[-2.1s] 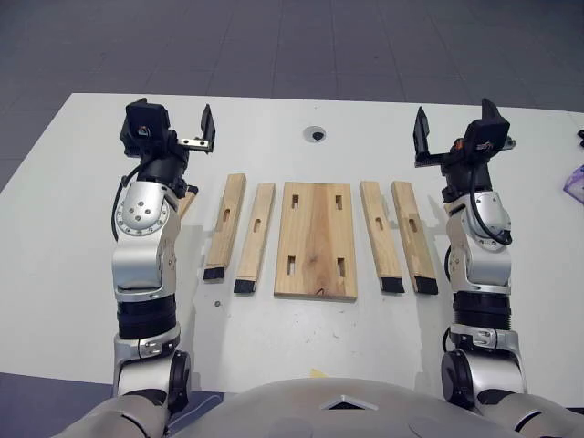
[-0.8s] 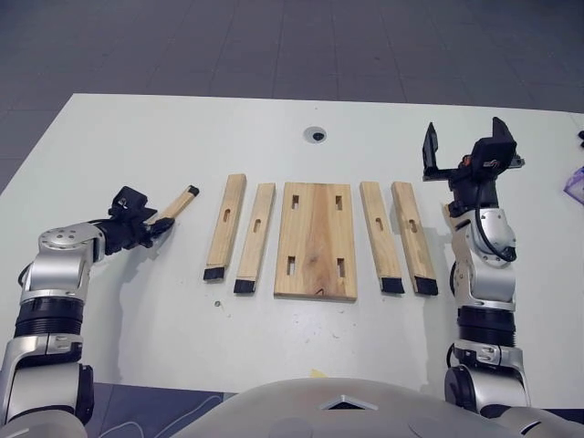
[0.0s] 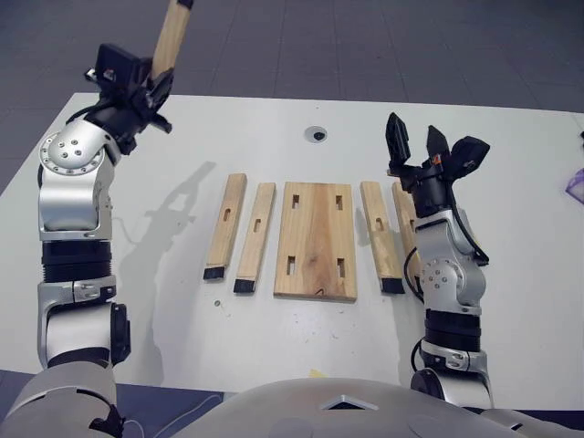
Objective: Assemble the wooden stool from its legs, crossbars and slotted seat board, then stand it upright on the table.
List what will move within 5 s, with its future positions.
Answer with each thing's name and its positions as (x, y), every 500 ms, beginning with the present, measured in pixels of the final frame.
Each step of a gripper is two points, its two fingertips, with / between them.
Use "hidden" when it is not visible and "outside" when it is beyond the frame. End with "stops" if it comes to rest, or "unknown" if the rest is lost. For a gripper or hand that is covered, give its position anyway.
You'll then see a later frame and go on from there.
short wooden crossbar: (167, 47) (307, 125) (317, 136) (321, 142) (323, 145) (416, 168) (408, 195) (415, 198) (415, 205) (412, 211) (412, 211)
left gripper: (153, 60)/(173, 68) (287, 133)/(299, 149) (294, 143)/(305, 160) (297, 147)/(308, 164) (300, 152)/(311, 169) (181, 102)/(219, 96) (165, 131)/(214, 116) (175, 143)/(225, 131) (184, 147)/(233, 138) (188, 150)/(237, 141) (193, 152)/(242, 145)
right gripper: (392, 112)/(431, 125) (336, 89)/(341, 79) (319, 98)/(335, 107) (320, 106)/(332, 113) (327, 109)/(338, 116) (422, 140)/(432, 145) (411, 169)/(421, 173) (421, 171)/(431, 175) (422, 179)/(432, 184) (418, 185)/(428, 190) (419, 185)/(429, 190)

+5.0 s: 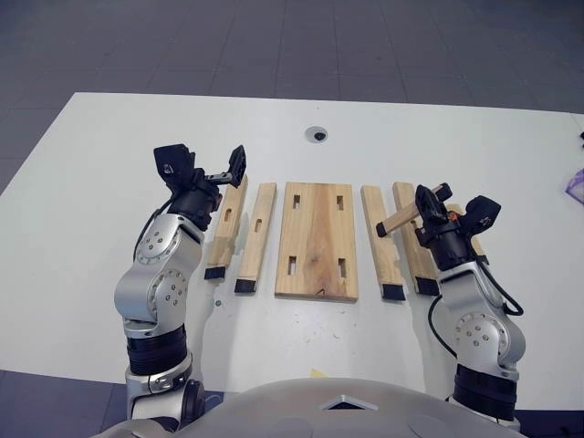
short wooden crossbar: (412, 211) (413, 211) (407, 207) (412, 208) (409, 199) (408, 193) (407, 193) (411, 193) (408, 193) (409, 193) (356, 214)
slotted wooden leg: (382, 242) (382, 242) (384, 240) (397, 238) (396, 232) (394, 229) (392, 227) (393, 224) (393, 224) (393, 224) (383, 224)
left gripper: (193, 152)/(242, 145) (195, 153)/(245, 145) (198, 152)/(247, 145) (198, 149)/(248, 142) (196, 142)/(247, 136) (195, 136)/(247, 129) (197, 134)/(249, 127) (208, 136)/(260, 129) stops
right gripper: (419, 185)/(429, 190) (420, 184)/(430, 189) (408, 182)/(419, 183) (408, 185)/(419, 184) (403, 160)/(421, 158) (391, 129)/(427, 124) (371, 124)/(423, 115) (396, 0)/(459, 0) (372, 88)/(421, 93) (430, 33)/(480, 48) (392, 129)/(440, 130)

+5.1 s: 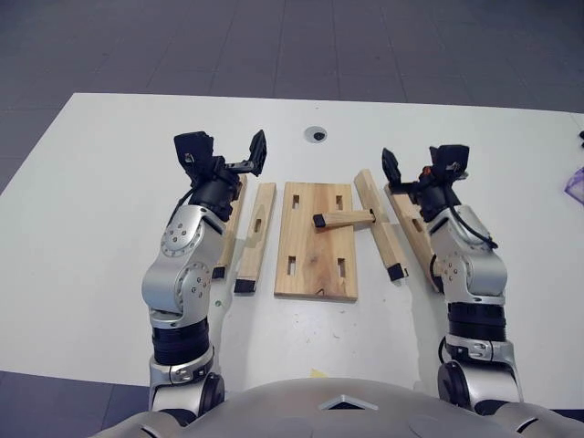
short wooden crossbar: (345, 218) (345, 218) (345, 218) (349, 224) (351, 172) (381, 39) (329, 73) (280, 100) (278, 100) (253, 80) (198, 50)
slotted wooden seat board: (317, 240) (317, 240) (317, 240) (316, 242) (308, 248) stops
slotted wooden leg: (381, 224) (381, 224) (381, 224) (381, 224) (387, 171) (367, 66) (319, 91) (276, 111) (270, 109) (244, 91) (158, 64)
left gripper: (212, 137)/(263, 130) (212, 142)/(263, 135) (210, 150)/(261, 141) (215, 167)/(264, 158) (187, 137)/(238, 120) (251, 0)/(270, 0) (268, 24)/(280, 6) (287, 41)/(291, 14) (269, 39)/(271, 28) (233, 26)/(237, 17) (110, 15)/(125, 12)
right gripper: (384, 148)/(432, 146) (385, 178)/(422, 165) (375, 230)/(399, 214) (390, 246)/(404, 236) (398, 184)/(414, 179) (393, 118)/(400, 129) (351, 145)/(358, 155) (315, 165)/(321, 174) (312, 167)/(318, 176) (314, 167)/(323, 173) (352, 201)/(374, 194)

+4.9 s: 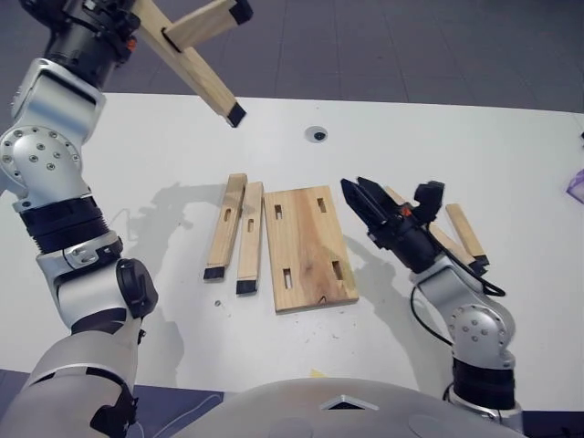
short wooden crossbar: (206, 23) (193, 100) (217, 97) (237, 104) (253, 111) (261, 135) (275, 162) (289, 181) (297, 196) (291, 217) (289, 209)
slotted wooden leg: (226, 225) (220, 224) (211, 221) stops
slotted wooden leg: (250, 237) (240, 234) (224, 230) stops
slotted wooden seat board: (308, 248) (293, 245) (271, 240) (281, 238) (308, 233) (325, 231) (328, 229) (328, 229) (323, 229) (309, 227) (307, 218)
slotted wooden leg: (172, 47) (138, 89) (163, 82) (184, 89) (201, 96) (213, 130) (231, 164) (247, 182) (252, 187) (247, 196) (245, 184)
left gripper: (114, 0)/(130, 0) (114, 37)/(128, 30) (144, 30)/(157, 23) (168, 38)/(182, 31) (186, 46)/(200, 39) (192, 79)/(205, 73) (209, 115)/(221, 110) (228, 135)/(240, 132) (237, 143)/(251, 140) (233, 161)/(250, 160) (229, 166)/(258, 167)
right gripper: (342, 180)/(358, 177) (341, 256)/(373, 236) (293, 247)/(322, 220) (301, 205)/(333, 183) (328, 207)/(364, 185) (381, 192)/(429, 183) (401, 181)/(454, 179) (396, 182)/(448, 180) (393, 182)/(445, 179) (393, 179)/(447, 175) (390, 170)/(443, 165)

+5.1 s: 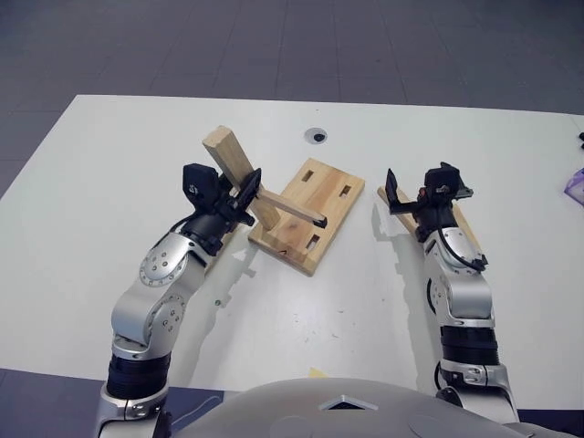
slotted wooden leg: (208, 219) (208, 219) (208, 220) (202, 219) (195, 216) (188, 212) (217, 133) (269, 3) (319, 11) (370, 9) (388, 14)
slotted wooden leg: (245, 181) (244, 168) stops
left gripper: (228, 166)/(260, 168) (172, 90)/(223, 92) (163, 227)/(205, 232) (167, 229)/(202, 234) (166, 226)/(194, 234) (165, 223)/(187, 233) (198, 139)/(227, 145) (255, 0)/(299, 0) (297, 0)/(331, 36) (311, 12)/(335, 60) (322, 24)/(340, 74)
right gripper: (390, 168)/(443, 162) (390, 171)/(442, 165) (400, 176)/(452, 167) (395, 177)/(446, 166) (391, 177)/(443, 169) (388, 178)/(439, 172) (392, 112)/(447, 108) (401, 0)/(461, 0) (415, 0)/(470, 0) (415, 0)/(447, 0) (461, 0)/(479, 0)

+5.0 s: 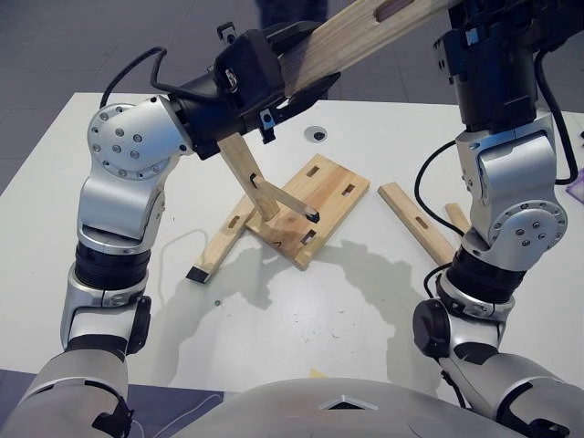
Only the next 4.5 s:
short wooden crossbar: (285, 199) (285, 199) (321, 214) (347, 224) (365, 230) (363, 221) (356, 181) (360, 168) (349, 164) (353, 172)
slotted wooden leg: (388, 14) hidden (468, 8) (465, 17) (461, 28) (454, 41) (445, 78) (414, 119) (408, 140) (392, 149)
slotted wooden seat board: (308, 211) (308, 211) (323, 218) (332, 223) (338, 227) (335, 221) (322, 191) (315, 179) (311, 185) (313, 191)
slotted wooden leg: (243, 169) (243, 169) (269, 194) (292, 212) (309, 225) (309, 218) (312, 189) (318, 183) (311, 179) (313, 186)
left gripper: (322, 24)/(340, 74) (260, 0)/(315, 0) (241, 82)/(287, 124) (274, 135)/(304, 195) (310, 176)/(327, 240) (310, 191)/(323, 228) (311, 167)/(327, 192) (319, 160)/(336, 184) (308, 155)/(327, 178) (311, 162)/(329, 187)
right gripper: (461, 0)/(479, 0) (511, 0)/(525, 0) (541, 0)/(548, 0) (537, 0)/(543, 0) (522, 0)/(530, 0) (502, 4)/(510, 5) (457, 32)/(468, 37) (401, 93)/(417, 86) (396, 114)/(411, 107) (377, 125)/(391, 117)

